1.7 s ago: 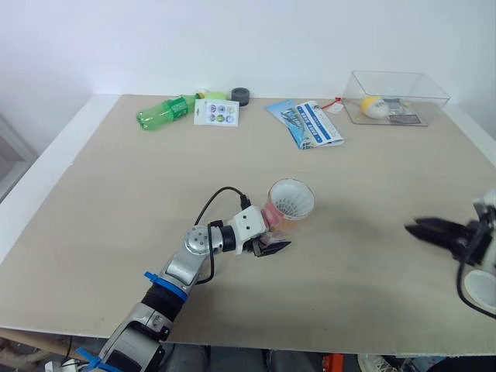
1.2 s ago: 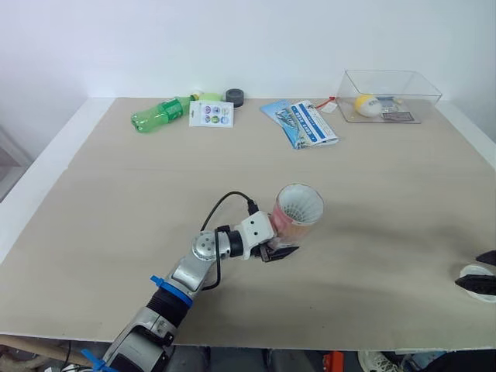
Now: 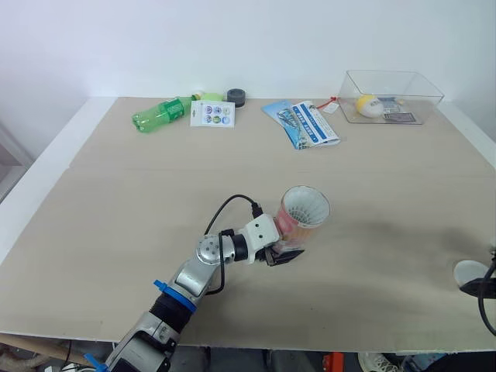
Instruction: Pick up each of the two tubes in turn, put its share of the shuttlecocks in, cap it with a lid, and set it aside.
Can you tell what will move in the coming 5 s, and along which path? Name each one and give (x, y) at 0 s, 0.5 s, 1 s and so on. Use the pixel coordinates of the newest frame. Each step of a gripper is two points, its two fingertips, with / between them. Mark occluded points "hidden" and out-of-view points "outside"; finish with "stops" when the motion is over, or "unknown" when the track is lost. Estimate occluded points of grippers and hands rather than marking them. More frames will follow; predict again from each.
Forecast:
pink and orange printed tube: (298, 219) (296, 215) (295, 211) (294, 208) (293, 205) (293, 204) (292, 204) (292, 204) (291, 204) stops
white round lid: (473, 277) (416, 230) (373, 209) (334, 194) (295, 179) (297, 181) (298, 182) (297, 182) (296, 182) (294, 182) (292, 182)
left gripper: (305, 250)/(293, 223) (303, 245)/(291, 219) (302, 242)/(290, 216) (301, 240)/(289, 213) (301, 237)/(288, 210) (300, 237)/(288, 210) (299, 236)/(288, 209) stops
right gripper: (459, 288)/(465, 284) (412, 244)/(415, 239) (376, 224)/(377, 219) (343, 210)/(342, 205) (310, 196)/(307, 191) (313, 197)/(310, 192) (315, 198)/(312, 193) (317, 188)/(308, 173) (305, 180)/(297, 166) (283, 180)/(283, 177) (288, 176)/(287, 172)

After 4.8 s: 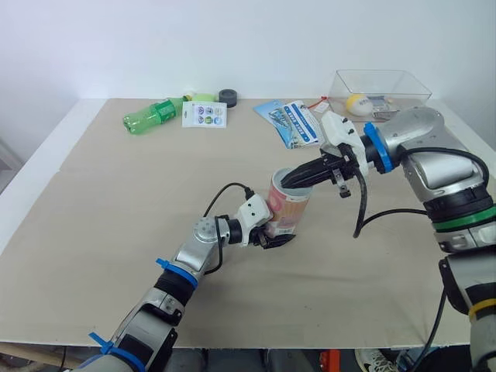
pink and orange printed tube: (288, 204) (287, 204) (281, 204) (279, 204) (279, 205) (277, 205) (267, 204) (257, 203) (253, 200) stops
white round lid: (292, 182) (292, 183) (286, 183) (284, 183) (283, 184) (281, 184) (269, 183) (258, 182) (257, 179) (252, 180) (257, 179)
left gripper: (296, 235)/(284, 208) (295, 236)/(284, 209) (290, 236)/(278, 208) (279, 241)/(268, 210) (266, 248)/(255, 216) (258, 258)/(248, 224) (255, 260)/(242, 226) (249, 257)/(235, 225) (248, 255)/(232, 224) stops
right gripper: (281, 186)/(281, 182) (298, 160)/(298, 157) (329, 187)/(333, 174) (294, 248)/(303, 221) (279, 246)/(289, 219) (268, 241)/(279, 215) (254, 237)/(266, 211) (243, 236)/(256, 208) (237, 231)/(251, 205) (233, 229)/(248, 205) (236, 227)/(251, 205)

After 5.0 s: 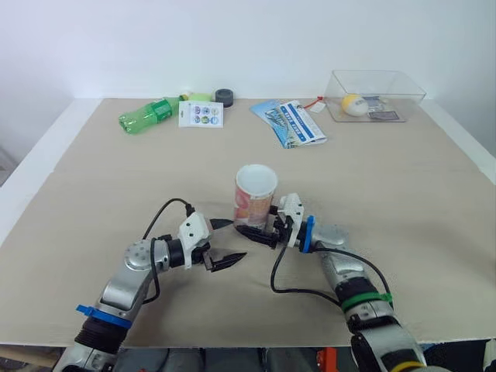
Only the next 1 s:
pink and orange printed tube: (254, 199) (378, 186) (449, 191)
white round lid: (257, 179) (393, 163) (467, 171)
left gripper: (247, 252)/(234, 222) (267, 249)/(253, 212) (277, 262)/(270, 219)
right gripper: (236, 227)/(251, 205) (341, 203)/(371, 191) (405, 205)/(436, 195)

